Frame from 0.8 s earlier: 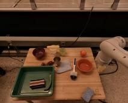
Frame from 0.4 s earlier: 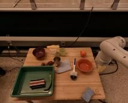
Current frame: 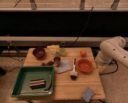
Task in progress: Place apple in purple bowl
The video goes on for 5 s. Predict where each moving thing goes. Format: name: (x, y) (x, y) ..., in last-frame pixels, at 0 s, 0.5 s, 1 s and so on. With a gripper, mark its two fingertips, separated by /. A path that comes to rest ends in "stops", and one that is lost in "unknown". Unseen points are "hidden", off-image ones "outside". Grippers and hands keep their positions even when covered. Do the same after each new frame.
robot's right gripper: (98, 73)/(95, 61) (98, 73)/(95, 61) (98, 73)/(95, 61) (98, 73)/(95, 61) (92, 68)/(90, 58) (86, 61)/(85, 53) (83, 59)/(83, 51) (82, 58)/(82, 50) (82, 57)/(83, 50) (83, 58)/(83, 51) (82, 57)/(82, 55)

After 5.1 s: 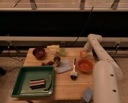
red apple: (83, 54) (81, 50) (75, 46) (73, 45) (73, 45) (66, 41) (54, 40) (43, 40) (37, 44) (35, 47) (35, 47)
robot's right gripper: (82, 57)/(82, 55) (81, 52)/(81, 52) (74, 47)/(74, 47) (73, 47)/(73, 47) (73, 47)/(73, 46) (67, 44)/(67, 43) (54, 42)/(54, 41) (44, 42)/(43, 42) (38, 46)/(37, 45) (36, 49)/(35, 47) (37, 53)/(34, 46)

